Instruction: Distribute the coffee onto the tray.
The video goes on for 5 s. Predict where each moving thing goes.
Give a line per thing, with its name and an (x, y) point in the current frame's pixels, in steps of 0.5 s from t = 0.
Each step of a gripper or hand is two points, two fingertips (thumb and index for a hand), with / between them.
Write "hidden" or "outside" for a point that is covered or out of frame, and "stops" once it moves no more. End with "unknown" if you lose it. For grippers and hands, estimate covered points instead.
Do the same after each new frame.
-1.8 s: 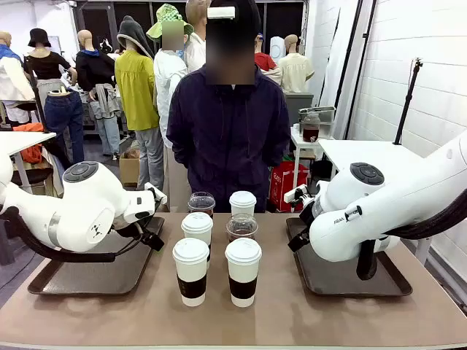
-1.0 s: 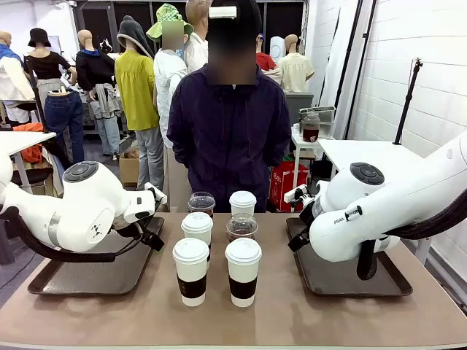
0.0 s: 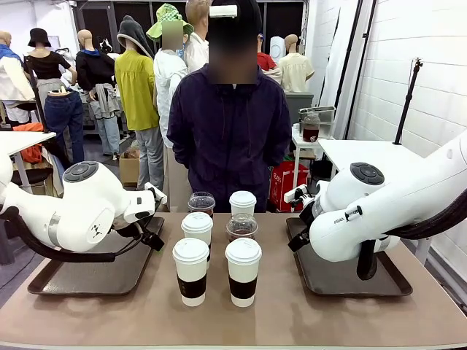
white lidded coffee cup with black sleeve: (243, 216) (243, 216) (243, 216) (243, 216) (243, 216) (243, 216) (243, 216) (243, 216) (243, 214) (240, 201) (230, 180)
hand on the left: outside outside outside outside outside outside outside outside outside (190, 193)/(185, 201) (209, 166)/(204, 176)
hand on the right: outside outside outside outside outside outside (275, 209)/(282, 214) (262, 204)/(272, 217) (244, 207)/(260, 223) (233, 201)/(249, 212) (224, 179)/(232, 187)
robot's left gripper: (164, 253)/(144, 240) (162, 245)/(142, 232) (161, 225)/(139, 212) (156, 219)/(134, 207) (152, 197)/(131, 187) (142, 186)/(123, 179) stops
robot's right gripper: (312, 237)/(292, 250) (313, 229)/(292, 242) (315, 209)/(294, 223) (314, 207)/(295, 221) (317, 195)/(301, 209) (318, 189)/(306, 203) (315, 191)/(305, 206) (317, 191)/(306, 205) (317, 191)/(306, 206) (317, 191)/(306, 206) (315, 184)/(310, 200)

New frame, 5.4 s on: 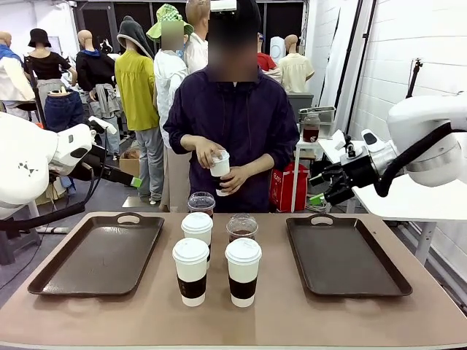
white lidded coffee cup with black sleeve: (220, 173) (171, 178) (124, 187) (97, 208) stops
hand on the left: (224, 149)/(220, 158) (179, 156)/(165, 162) (136, 168)/(114, 170) (112, 192)/(86, 192) (126, 194)/(97, 191) (157, 199)/(140, 201) (188, 205)/(183, 211) (188, 192)/(184, 200) (179, 175)/(175, 184) (180, 173)/(172, 181) (207, 220)/(189, 228)
hand on the right: (215, 173)/(221, 179) (246, 195)/(251, 201) (272, 212)/(277, 219) (277, 211)/(281, 218) (279, 212)/(284, 218) (281, 213)/(285, 220) (283, 213)/(286, 221) (279, 213)/(283, 220) (275, 212)/(279, 218) stops
robot's right gripper: (311, 185)/(311, 202) (310, 199)/(312, 214) (310, 199)/(313, 214) (304, 207)/(307, 223) (294, 220)/(297, 235) (282, 222)/(285, 236) (282, 222)/(285, 236) (278, 226)/(280, 240) (266, 230)/(268, 244) (258, 234)/(261, 249) (253, 238)/(257, 253)

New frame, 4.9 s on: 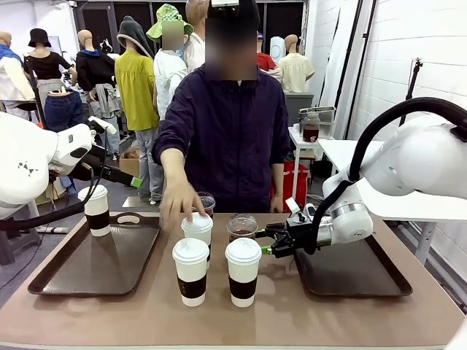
white lidded coffee cup with black sleeve: (192, 271) (192, 271) (195, 212) (174, 174) (134, 183) (91, 218) (81, 228) stops
clear plastic iced coffee cup: (242, 241) (242, 241) (242, 241) (242, 241) (242, 241) (245, 234) (266, 214) (293, 211) (304, 213) (312, 220) (329, 234)
hand on the left: (207, 215)/(190, 221) (209, 241)/(188, 258) (211, 180)/(195, 189) (186, 144)/(172, 153) (145, 160)/(125, 169) (105, 204)/(75, 203) (100, 207)/(65, 203) (145, 199)/(117, 199) (200, 200)/(196, 209) (198, 206)/(195, 215) (195, 206)/(192, 215)
robot's right gripper: (254, 237)/(258, 252) (250, 239)/(254, 254) (244, 238)/(248, 253) (241, 240)/(244, 254) (239, 242)/(242, 252) (243, 238)/(245, 246) (263, 208)/(266, 215) (292, 214)/(296, 222) (301, 215)/(304, 224) (306, 220)/(310, 228) (326, 235)/(331, 245)

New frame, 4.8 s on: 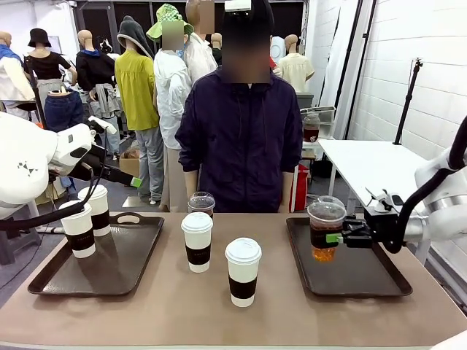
white lidded coffee cup with black sleeve: (243, 271) (243, 271) (243, 271) (243, 271) (246, 264) (248, 219) (224, 175) (187, 176) (124, 206) (78, 233) (58, 248)
clear plastic iced coffee cup: (325, 228) (333, 243) (333, 250) stops
hand on the left: (196, 206)/(193, 215) (194, 206)/(191, 215) (191, 205)/(187, 213) (189, 204)/(185, 212) (187, 204)/(181, 211) (192, 186)/(187, 193) (223, 143)/(216, 154) (195, 157)/(185, 168) (135, 188)/(112, 190) (91, 215)/(63, 211) (80, 221)/(48, 216)
hand on the right: (279, 214)/(282, 222) (276, 213)/(281, 220) (268, 214)/(278, 222) (249, 233)/(272, 256) (239, 246)/(265, 267) (239, 213)/(256, 224) (222, 167)/(227, 176) (219, 166)/(214, 174) (255, 190)/(258, 196) (271, 202)/(277, 207) (273, 206)/(279, 209)
robot's right gripper: (320, 228)/(324, 238) (329, 244)/(334, 255) (329, 251)/(334, 262) (329, 251)/(333, 262) (330, 250)/(336, 264) (336, 249)/(342, 263) (352, 251)/(358, 265) (358, 251)/(363, 266) (358, 251)/(363, 265) (366, 229)/(370, 244) (349, 217)/(354, 232)

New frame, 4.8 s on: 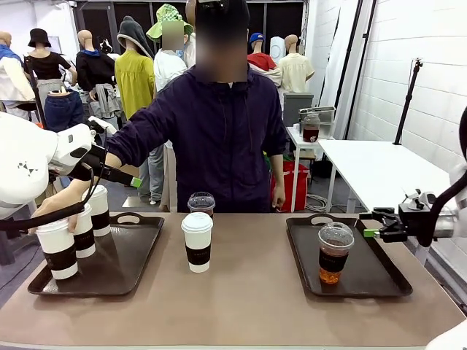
white lidded coffee cup with black sleeve: (198, 241) (198, 241) (198, 241) (198, 241) (198, 241) (198, 241) (198, 241) (198, 241) (198, 241) (200, 234) (204, 225)
hand on the left: (71, 230)/(42, 225) (92, 206)/(56, 204) (119, 194)/(84, 195) (154, 199)/(134, 203) (190, 204)/(184, 212) (194, 206)/(191, 215) (190, 208)/(186, 216) (187, 210)/(182, 218) (186, 211)/(181, 218) (184, 198)/(179, 207) (181, 182)/(176, 193)
hand on the right: (274, 205)/(279, 209) (273, 207)/(278, 210) (274, 208)/(279, 212) (278, 210)/(283, 215) (282, 211)/(286, 218) (284, 206)/(289, 212) (287, 198)/(291, 205) (289, 191)/(294, 198) (251, 158)/(254, 164) (230, 162)/(230, 170) (215, 178)/(213, 188)
robot's right gripper: (359, 219)/(363, 233) (336, 216)/(341, 230) (334, 215)/(339, 228) (326, 214)/(332, 228) (304, 216)/(309, 229) (289, 214)/(295, 226) (285, 214)/(291, 225) (280, 209)/(284, 220) (264, 210)/(268, 222) (246, 210)/(249, 223) (250, 207)/(253, 219)

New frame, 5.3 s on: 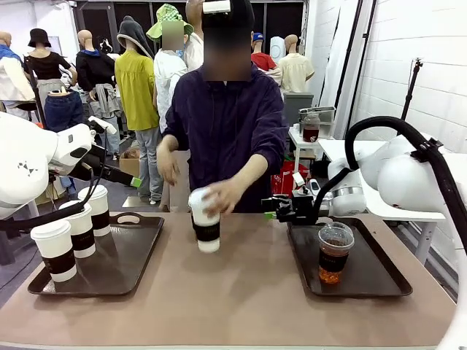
white lidded coffee cup with black sleeve: (206, 219) (198, 202) (191, 185) (179, 174) (149, 190) (132, 202) (125, 210) stops
hand on the left: (180, 173)/(174, 184) (183, 163)/(177, 175) (187, 154)/(179, 165) (185, 149)/(174, 160) (160, 168)/(137, 170) (146, 180)/(120, 180) (139, 189)/(116, 190) (149, 191)/(130, 195) (203, 194)/(194, 201) (207, 199)/(202, 208) (198, 205)/(195, 214)
hand on the right: (207, 187)/(202, 199) (199, 173)/(194, 182) (192, 160)/(185, 166) (194, 152)/(188, 156) (231, 166)/(234, 173) (258, 183)/(264, 191) (280, 201)/(284, 209) (285, 204)/(288, 212) (284, 205)/(287, 213) (282, 205)/(285, 213) (279, 206)/(282, 214)
robot's right gripper: (261, 205)/(264, 216) (275, 204)/(279, 215) (281, 202)/(285, 213) (281, 202)/(285, 213) (281, 202)/(285, 213) (281, 202)/(285, 213) (262, 202)/(265, 213) (246, 206)/(248, 218) (246, 204)/(248, 215) (244, 205)/(246, 216) (233, 210)/(234, 221)

